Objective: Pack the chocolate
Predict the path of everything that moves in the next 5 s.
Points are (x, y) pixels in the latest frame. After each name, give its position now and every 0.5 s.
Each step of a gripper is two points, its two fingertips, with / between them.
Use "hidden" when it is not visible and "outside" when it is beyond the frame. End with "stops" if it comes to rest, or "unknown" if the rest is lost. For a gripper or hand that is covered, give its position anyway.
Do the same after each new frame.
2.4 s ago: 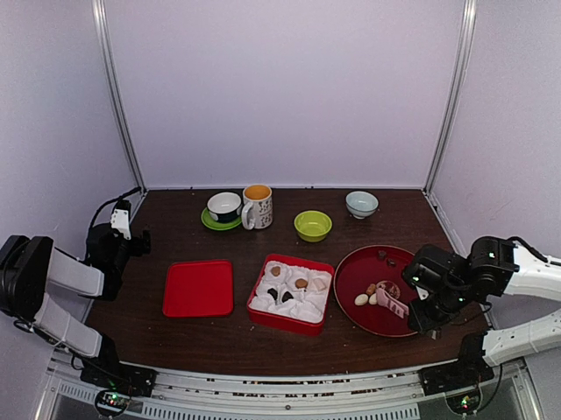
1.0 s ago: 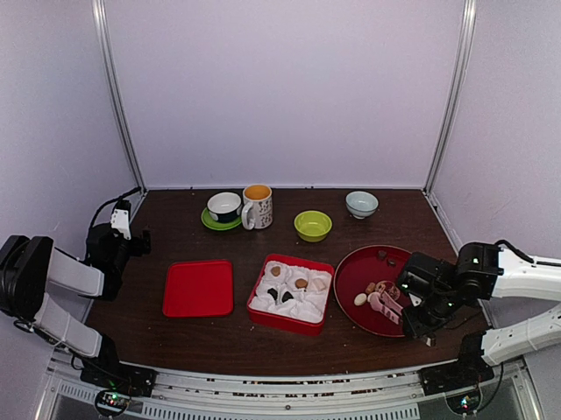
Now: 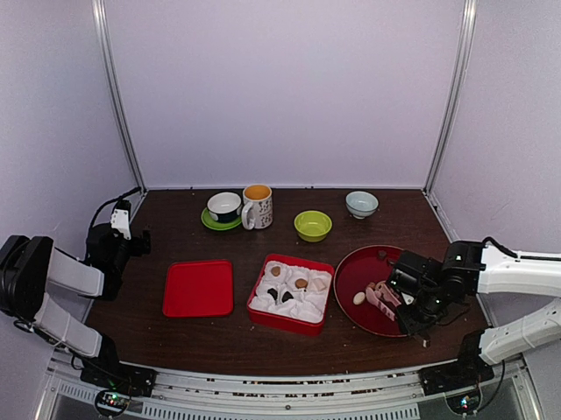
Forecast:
pink-tipped metal tongs: (396, 312) (395, 311) (396, 309) (395, 307) (391, 306) (387, 305) (384, 300) (379, 295) (365, 298) (355, 304) (355, 304)
white oval chocolate: (373, 297) (373, 296) (373, 295) (372, 294) (369, 291) (365, 288) (360, 282) (352, 275) (327, 278) (318, 287) (318, 288)
robot's right gripper: (401, 329)/(412, 324) (402, 327)/(411, 323) (403, 325)/(412, 321) (402, 323)/(412, 318) (397, 322)/(408, 317) (393, 322)/(401, 318) (392, 314)/(398, 311) (392, 308)/(398, 305) (375, 315)/(380, 312) (366, 320)/(371, 315) (365, 318)/(370, 314)

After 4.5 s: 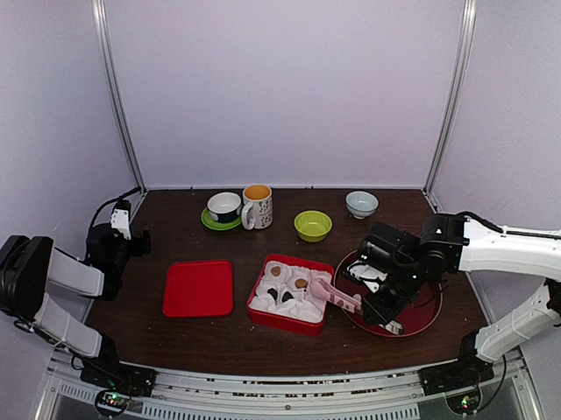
pink-tipped metal tongs: (354, 304) (355, 304) (354, 304) (353, 303) (354, 302) (355, 300) (361, 284) (382, 281) (389, 289) (387, 294) (384, 293)
white oval chocolate: (317, 288) (318, 288) (318, 289) (317, 295) (316, 304) stops
robot's right gripper: (366, 320)/(371, 316) (366, 318)/(371, 314) (366, 320)/(371, 315) (364, 319)/(370, 313) (364, 317)/(372, 310) (363, 317)/(371, 309) (366, 297)/(375, 290) (390, 296)/(398, 290) (397, 309)/(407, 304) (392, 307)/(403, 303) (389, 306)/(400, 302)

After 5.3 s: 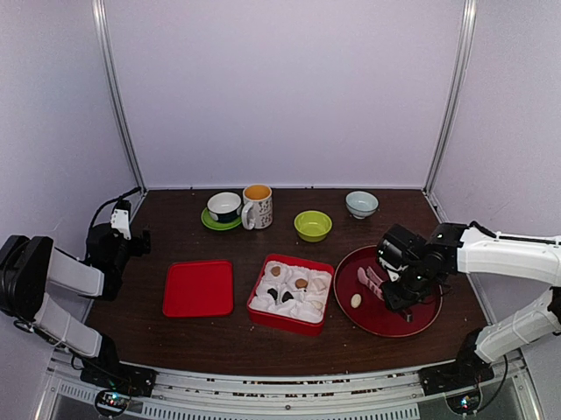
pink-tipped metal tongs: (383, 292) (383, 288) (382, 277) (375, 269) (351, 276) (324, 291) (310, 305) (305, 312) (304, 311) (305, 308) (331, 288)
light brown chocolate: (366, 276) (362, 271) (357, 256) (344, 245) (312, 252) hidden hidden hidden hidden hidden hidden
robot's right gripper: (387, 305)/(396, 302) (389, 299)/(395, 297) (390, 290)/(396, 289) (384, 286)/(388, 284) (361, 290)/(365, 288) (331, 305)/(335, 302) (318, 320)/(321, 316) (318, 325)/(321, 321) (314, 324)/(320, 318) (315, 321)/(321, 315) (327, 293)/(333, 288)

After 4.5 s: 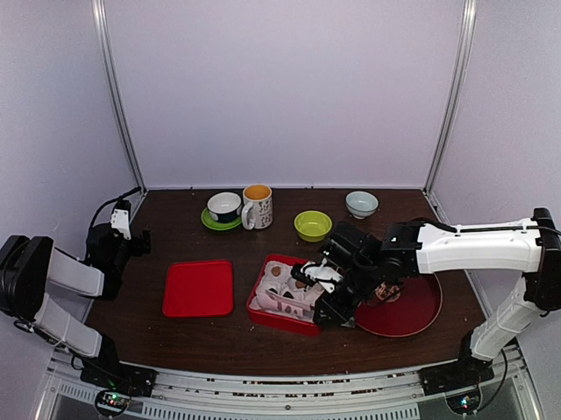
pink-tipped metal tongs: (303, 309) (329, 290) (355, 271) (378, 270) (391, 283) (390, 301) (386, 304) (384, 303) (383, 300) (382, 308) (382, 318)
robot's right gripper: (315, 322)/(320, 315) (325, 295)/(330, 290) (361, 285)/(368, 281) (384, 282)/(390, 280) (396, 305)/(403, 303) (395, 316)/(403, 313) (391, 317)/(399, 314) (391, 320)/(400, 317) (386, 315)/(397, 311) (382, 318)/(395, 315) (374, 325)/(399, 319)

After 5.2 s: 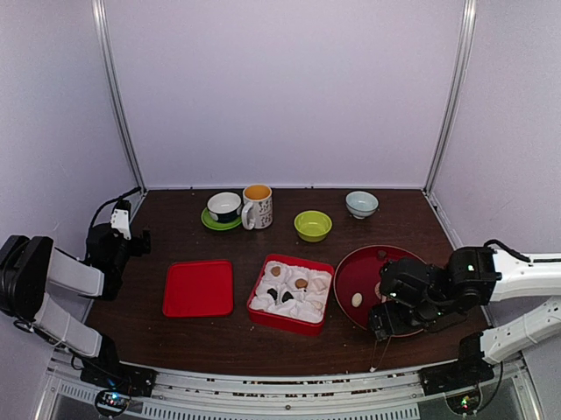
pink-tipped metal tongs: (382, 322) (383, 323) (383, 323) (385, 323) (387, 324) (384, 316) (382, 307) (380, 301) (378, 305) (372, 310) (376, 315)
robot's right gripper: (368, 327)/(403, 317) (374, 322)/(412, 322) (366, 338)/(404, 340) (359, 347)/(393, 350) (362, 351)/(390, 354) (369, 351)/(387, 353) (384, 338)/(391, 339) (386, 325)/(395, 323) (388, 329)/(396, 326) (380, 331)/(385, 329) (384, 343)/(389, 341)

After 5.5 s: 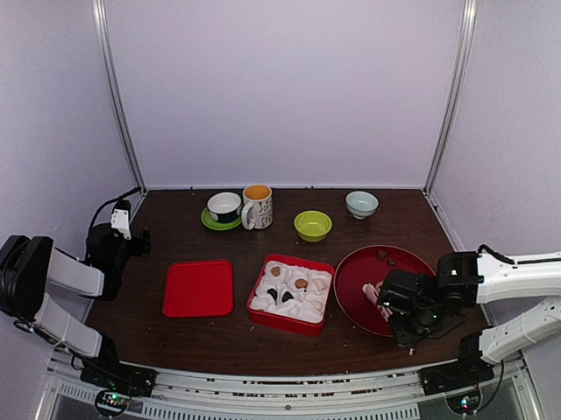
robot's right gripper: (398, 338)/(403, 336) (399, 327)/(408, 324) (404, 330)/(413, 326) (402, 331)/(411, 327) (402, 327)/(412, 323) (403, 324)/(413, 320) (403, 324)/(413, 319) (403, 324)/(414, 319) (394, 326)/(415, 317) (391, 336)/(417, 327) (389, 337)/(413, 330)

